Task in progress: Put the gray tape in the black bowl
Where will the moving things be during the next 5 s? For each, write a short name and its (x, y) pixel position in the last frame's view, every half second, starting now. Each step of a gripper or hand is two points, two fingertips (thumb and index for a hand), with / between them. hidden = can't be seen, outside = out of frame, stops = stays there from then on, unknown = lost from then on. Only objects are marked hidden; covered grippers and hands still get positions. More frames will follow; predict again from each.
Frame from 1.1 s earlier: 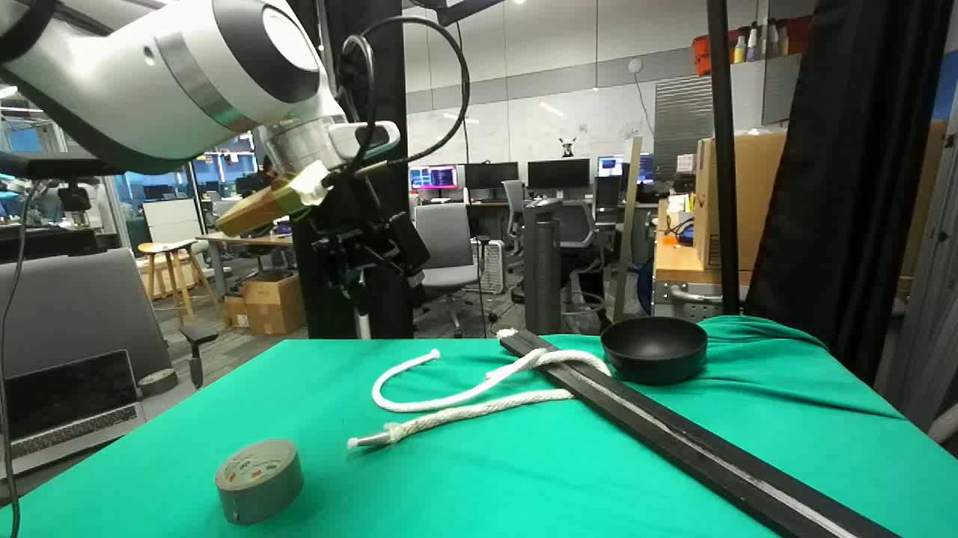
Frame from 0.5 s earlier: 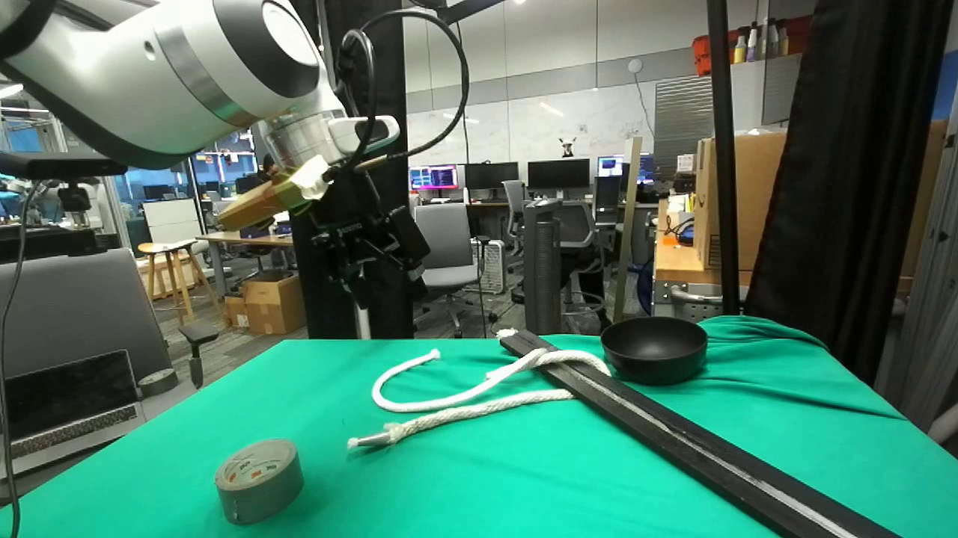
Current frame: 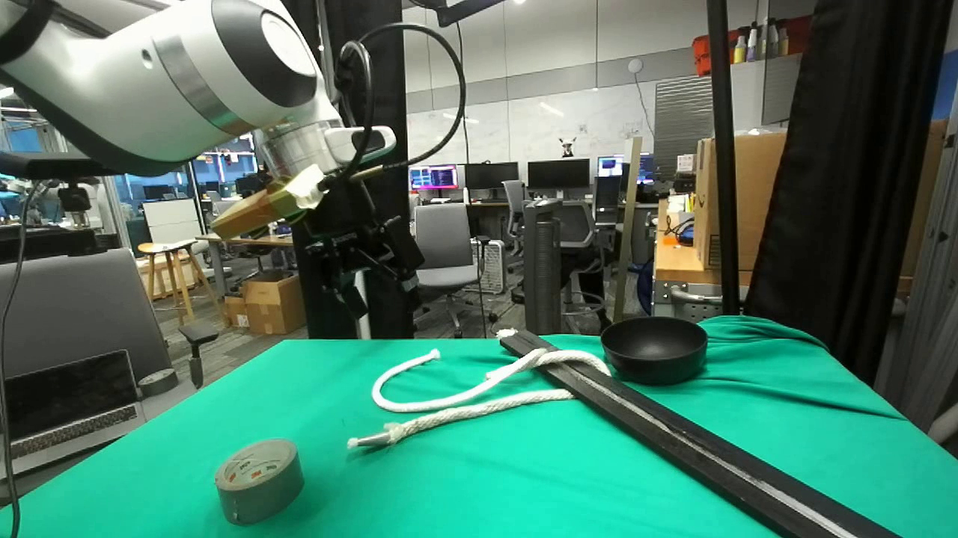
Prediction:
gray tape roll: (259, 481) (259, 481) (259, 481) (259, 481) (259, 481) (259, 481) (258, 481) (258, 477) (253, 451) (270, 380) (349, 290)
gripper: (413, 308)/(363, 314) (355, 341)/(306, 339) (307, 390)/(260, 377) (301, 439)/(258, 419) (298, 464)/(257, 443) (284, 486)/(245, 464) (287, 495)/(254, 476) (285, 496)/(276, 490) (282, 477)/(276, 474) (285, 400)/(279, 399) (388, 289)/(382, 289)

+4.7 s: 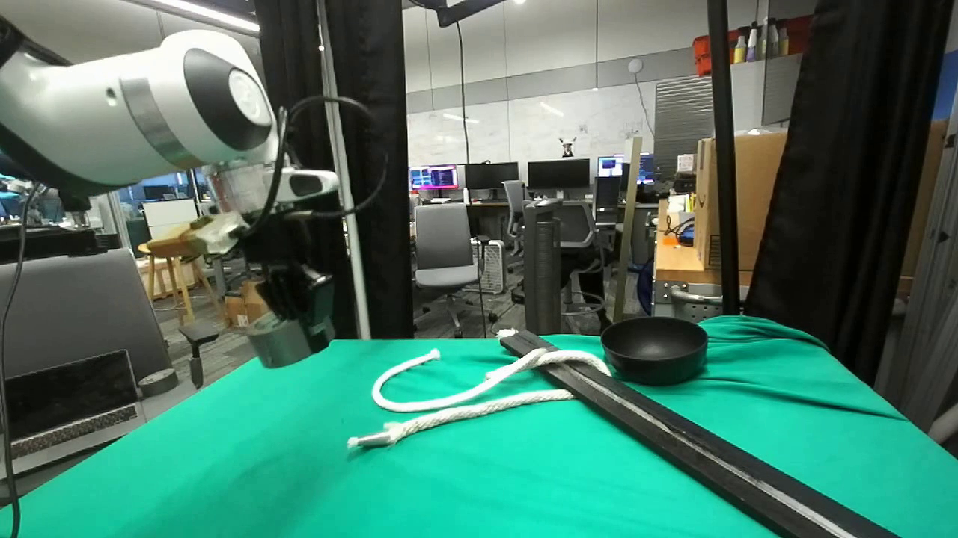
gray tape roll: (286, 336) (405, 249) (469, 230) (529, 216) (563, 223) (574, 248) (582, 261) (591, 259) (612, 271) (633, 286) (635, 291)
white VR controller: hidden hidden hidden (31, 302) (29, 319) (25, 349) (24, 360) (25, 370) (24, 375) (38, 382) (48, 388)
human hand: outside outside outside (43, 297)/(66, 320) (38, 315)/(59, 339) (30, 346)/(48, 373) (27, 357)/(48, 383) (28, 367)/(48, 394) (27, 372)/(43, 402) (49, 378)/(63, 406) (63, 383)/(79, 410)
gripper: (320, 348)/(314, 347) (443, 252)/(436, 253) (524, 204)/(518, 205) (578, 205)/(572, 205) (585, 238)/(580, 236) (594, 265)/(590, 263) (597, 283)/(593, 280) (601, 281)/(598, 277) (625, 295)/(621, 291) (647, 308)/(644, 305) (646, 314)/(643, 311)

